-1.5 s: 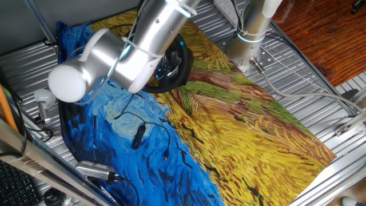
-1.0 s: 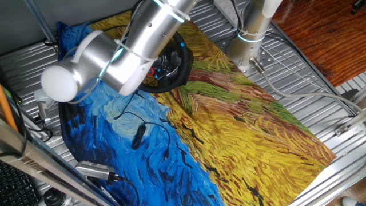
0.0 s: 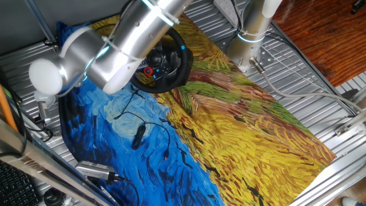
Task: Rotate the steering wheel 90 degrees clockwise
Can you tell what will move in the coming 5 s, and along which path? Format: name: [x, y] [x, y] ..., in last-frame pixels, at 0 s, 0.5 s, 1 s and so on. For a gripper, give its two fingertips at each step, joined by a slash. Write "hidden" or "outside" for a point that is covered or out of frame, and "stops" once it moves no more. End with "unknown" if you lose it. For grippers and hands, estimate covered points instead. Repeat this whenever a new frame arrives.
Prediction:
gripper: [128, 47]/[123, 44] [129, 46]/[123, 43] [130, 44]/[125, 41] [131, 43]/[126, 39] [133, 41]/[128, 38] stops

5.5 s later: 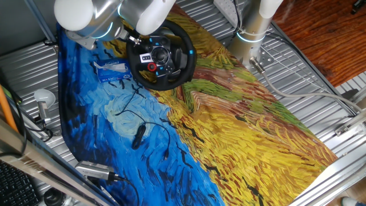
gripper: [136, 40]/[131, 37] [136, 39]/[131, 36] [137, 38]/[132, 35] [138, 37]/[133, 34] [139, 36]/[134, 33] [140, 36]/[134, 32] [140, 35]/[135, 31] [140, 34]/[135, 31] [141, 33]/[136, 29] [143, 31]/[138, 27] [143, 31]/[138, 26]

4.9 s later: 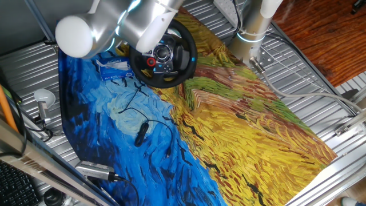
gripper: [142, 31]/[138, 26] [143, 30]/[139, 25] [143, 29]/[140, 24] [143, 29]/[140, 23] [144, 27]/[141, 21] [144, 27]/[141, 22] [143, 28]/[140, 22] [144, 26]/[140, 21] [143, 26]/[137, 17] [141, 25]/[132, 15] [141, 24]/[138, 22]

